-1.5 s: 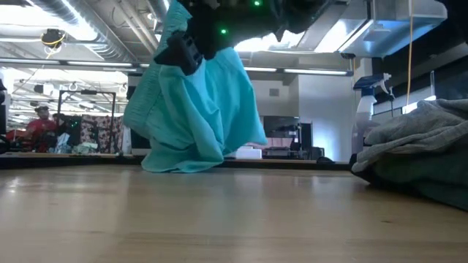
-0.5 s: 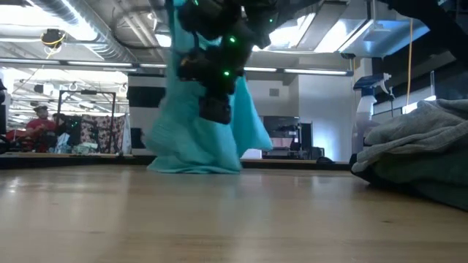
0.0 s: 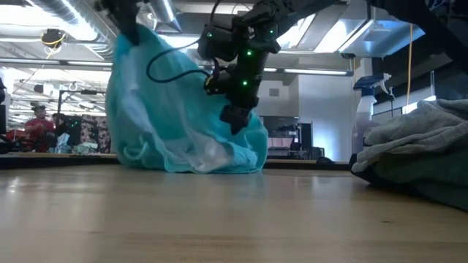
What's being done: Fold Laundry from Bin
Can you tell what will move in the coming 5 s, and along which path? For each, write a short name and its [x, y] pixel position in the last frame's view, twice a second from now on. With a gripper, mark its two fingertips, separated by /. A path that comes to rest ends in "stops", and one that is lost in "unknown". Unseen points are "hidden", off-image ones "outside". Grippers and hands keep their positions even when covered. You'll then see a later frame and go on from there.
turquoise shorts: [181, 113] [174, 120] [167, 127] [167, 127] [167, 127] [166, 127] [166, 127] [165, 127] [165, 127] [179, 121] [201, 126]
robot's left gripper: [137, 43]/[137, 43] [123, 81]/[123, 81] [131, 80]/[131, 80] [130, 80]/[130, 80] [130, 80]/[130, 80] [130, 80]/[130, 80] [129, 79]/[130, 79] [129, 79]/[130, 79] [129, 79]/[129, 79] [109, 80]/[109, 80] [117, 68]/[118, 68]
robot's right gripper: [234, 133]/[237, 126] [233, 128]/[240, 125] [225, 150]/[233, 145] [243, 157]/[251, 150] [247, 147]/[254, 142] [245, 154]/[256, 145] [248, 163]/[257, 154] [253, 158]/[262, 147] [252, 158]/[257, 154] [255, 88]/[255, 88] [268, 57]/[268, 57]

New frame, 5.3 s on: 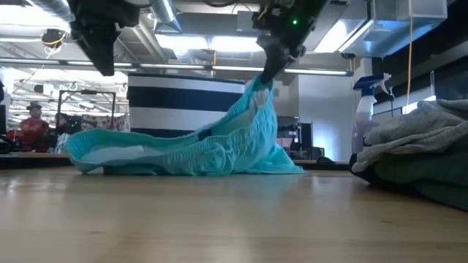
turquoise shorts: [203, 145] [203, 145] [203, 145] [203, 145] [203, 134] [208, 77] [208, 62] [213, 73] [212, 90] [199, 102] [187, 114]
robot's left gripper: [106, 75]/[110, 75] [71, 121]/[83, 114] [62, 143]/[76, 145] [63, 163]/[78, 167] [89, 129]/[89, 129] outside outside outside [136, 4]/[136, 4] [140, 2]/[140, 2] [38, 63]/[38, 63]
robot's right gripper: [264, 81]/[264, 81] [264, 83]/[264, 83] [263, 83]/[263, 83] [262, 83]/[262, 83] [267, 69]/[267, 69] outside outside outside [303, 14]/[303, 14] [322, 75]/[322, 75] [331, 69]/[331, 69]

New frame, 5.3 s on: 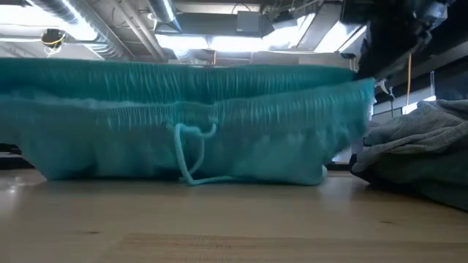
turquoise shorts: [179, 121] [185, 154] [186, 161] [186, 161] [169, 163] [153, 165] [139, 167] [139, 167] [139, 168] [168, 170] [183, 171]
robot's left gripper: outside outside [87, 74]/[89, 76] [116, 150]/[112, 151] [16, 187]/[6, 188] [89, 92]/[94, 89] [102, 113]/[111, 114] [117, 142]/[126, 141] [121, 162]/[128, 162] [126, 156]/[132, 159] [117, 123]/[121, 122]
robot's right gripper: [353, 86]/[353, 86] [376, 94]/[359, 112] [304, 80]/[300, 92] [290, 112]/[292, 114] [316, 164]/[316, 165] [297, 131]/[297, 132] [246, 81]/[247, 83] [225, 66]/[226, 68] [212, 130]/[212, 130] [293, 187]/[293, 187] [301, 185]/[301, 185]

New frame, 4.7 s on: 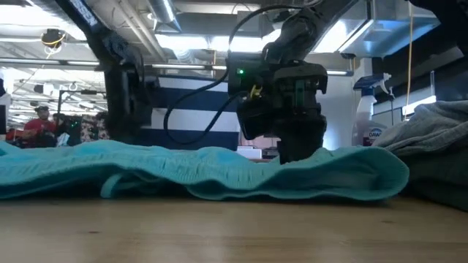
robot's left gripper: [122, 151]/[128, 153] [100, 129]/[104, 127] [86, 147]/[90, 144] [89, 162]/[89, 161] [84, 159]/[84, 159] [110, 133]/[110, 133] [122, 115]/[118, 114] [151, 88]/[147, 83] [202, 53]/[197, 47] [254, 101]/[243, 99] [236, 171]/[217, 177]
robot's right gripper: [307, 187]/[307, 187] [301, 185]/[301, 185] [313, 185]/[313, 185] [313, 185]/[313, 185] [313, 185]/[313, 185] [313, 185]/[313, 185] [313, 184]/[313, 184] [275, 121]/[274, 129] [293, 111]/[295, 119] [308, 118]/[309, 125] [309, 118]/[309, 125]

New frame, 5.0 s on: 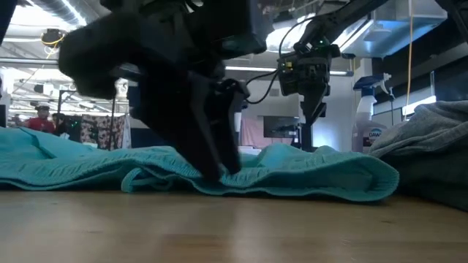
turquoise shorts: [179, 169] [174, 170] [169, 170] [161, 169] [172, 168] [179, 165] [179, 165] [179, 165] [167, 165] [151, 165] [135, 165]
robot's left gripper: [236, 171]/[217, 177] [165, 74]/[147, 55] [63, 124]/[63, 124] outside [57, 146]/[57, 146] [96, 103]/[96, 103] [156, 91]/[156, 91] [192, 146]/[192, 146] [15, 195]/[15, 195] outside outside
robot's right gripper: [309, 118]/[309, 125] [284, 119]/[283, 125] [283, 163]/[283, 164] [299, 168]/[299, 168] [318, 175]/[318, 175] [303, 135]/[303, 136] [252, 109]/[252, 109] [224, 152]/[224, 152] [253, 163]/[253, 163] [263, 146]/[263, 146] [257, 70]/[257, 70]

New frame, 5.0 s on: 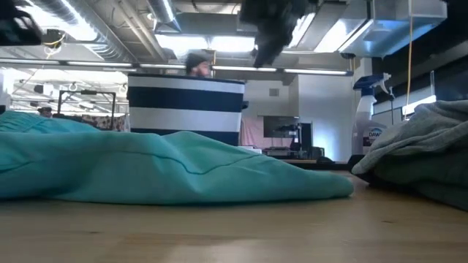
turquoise shorts: [135, 165] [135, 165] [135, 165] [135, 165] [134, 165] [134, 167] [134, 168] [135, 169] [138, 170] [147, 173] [172, 183]
robot's right gripper: [257, 70]/[257, 70] [264, 50]/[264, 50] [263, 51]/[263, 51] [261, 51]/[261, 51] [276, 18]/[276, 18] [324, 91]/[320, 99] [304, 134]/[303, 169] [322, 172]/[319, 197] [346, 171]/[337, 190] [394, 168]/[393, 168] outside

